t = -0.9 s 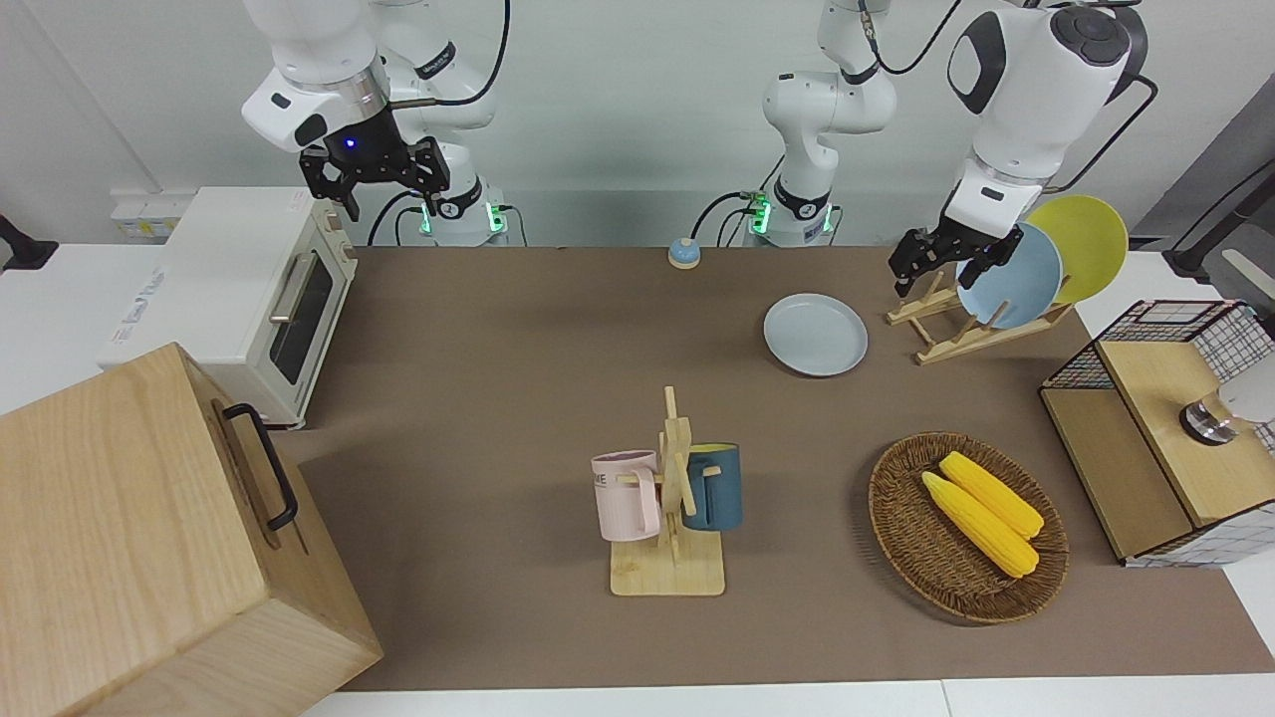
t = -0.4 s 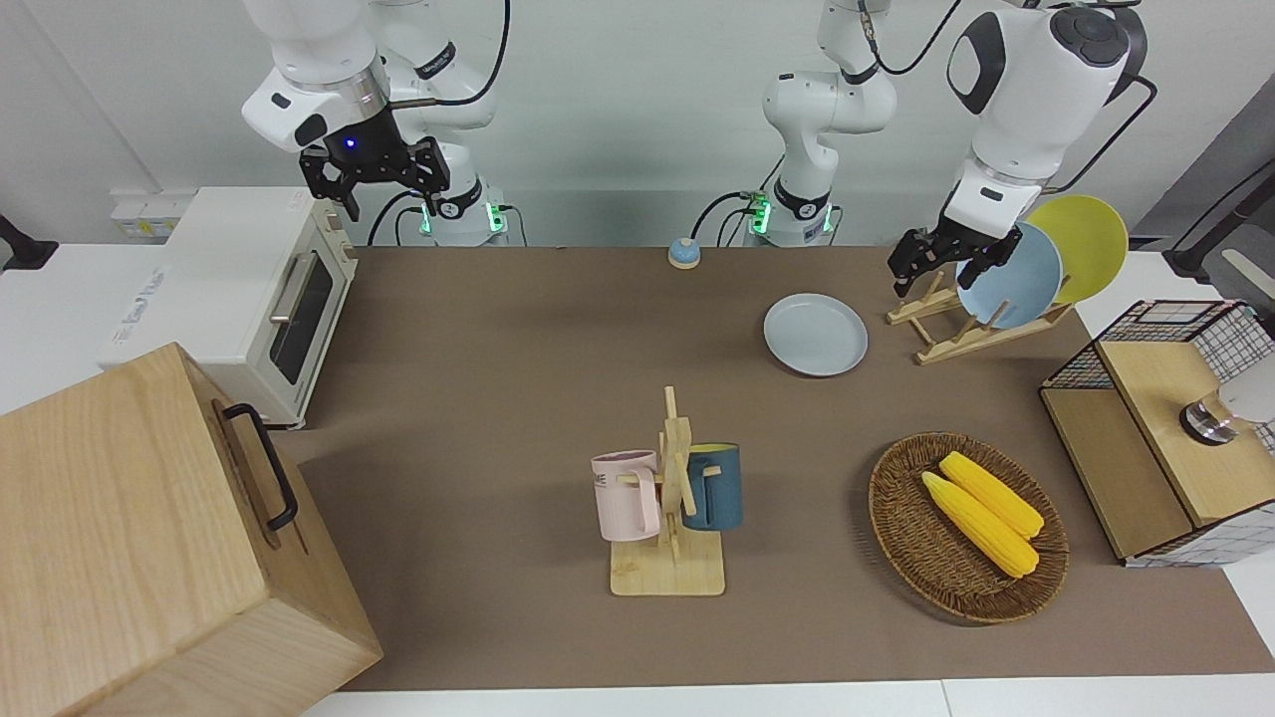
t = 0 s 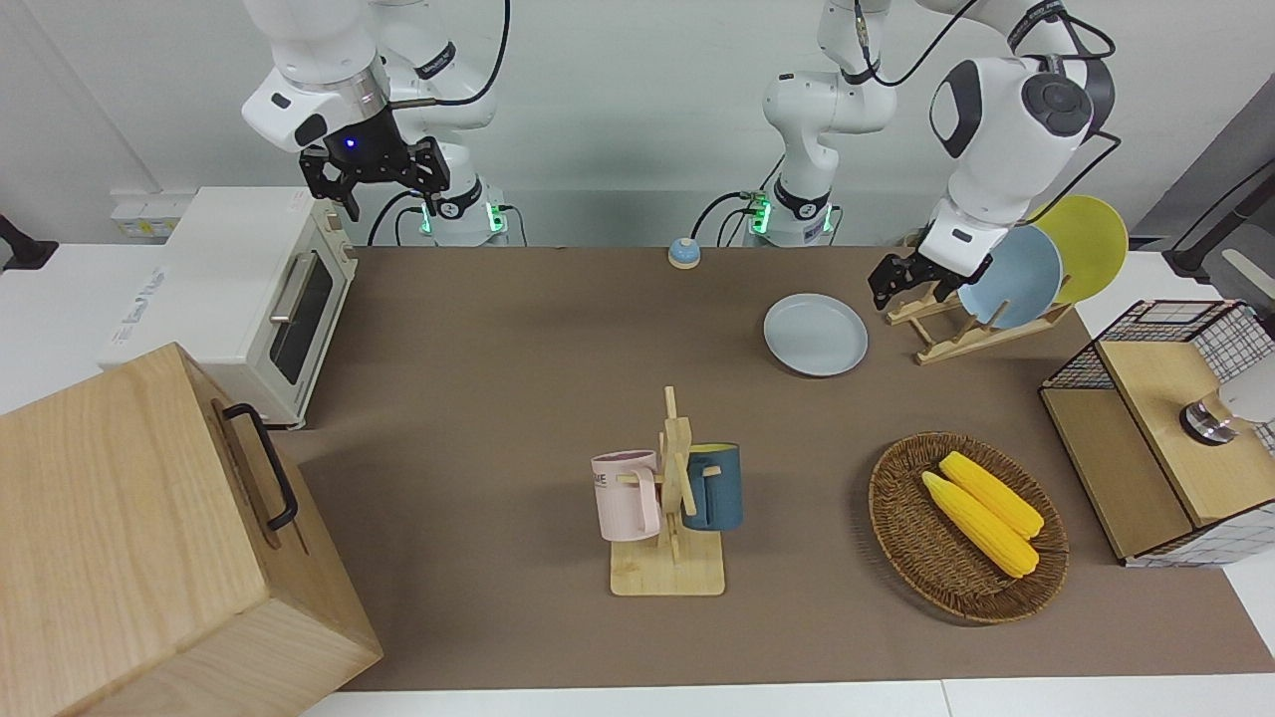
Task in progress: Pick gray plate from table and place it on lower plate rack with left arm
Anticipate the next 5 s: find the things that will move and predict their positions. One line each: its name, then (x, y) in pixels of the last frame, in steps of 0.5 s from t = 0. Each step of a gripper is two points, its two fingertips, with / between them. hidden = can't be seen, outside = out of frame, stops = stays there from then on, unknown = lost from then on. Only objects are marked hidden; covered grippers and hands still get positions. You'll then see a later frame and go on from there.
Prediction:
gray plate: (815, 335) (815, 335) (815, 335) (815, 335) (815, 335) (818, 339) (825, 345) (850, 338) (893, 320) (932, 305) (965, 291)
right gripper: (879, 309)/(938, 301) (871, 318)/(928, 308) (853, 333)/(890, 327) (853, 333)/(878, 331) (853, 334)/(866, 335) (853, 332)/(861, 334) (859, 330)/(867, 332) (884, 316)/(892, 319) (921, 296)/(929, 300) (945, 294)/(954, 297) (965, 294)/(975, 296)

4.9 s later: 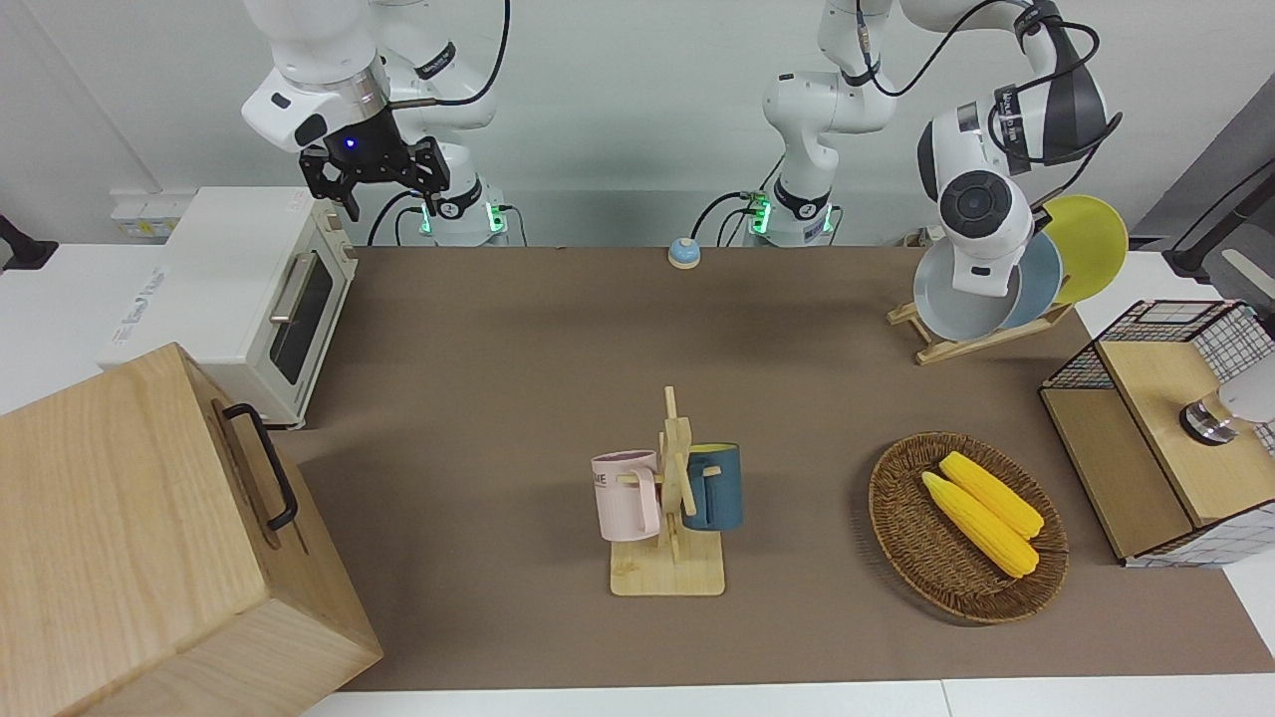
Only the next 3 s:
right gripper: (966, 293)/(976, 295) (954, 300)/(965, 301) (941, 308)/(953, 308) (926, 313)/(950, 312) (897, 318)/(940, 314) (865, 318)/(922, 311) (847, 315)/(910, 307)

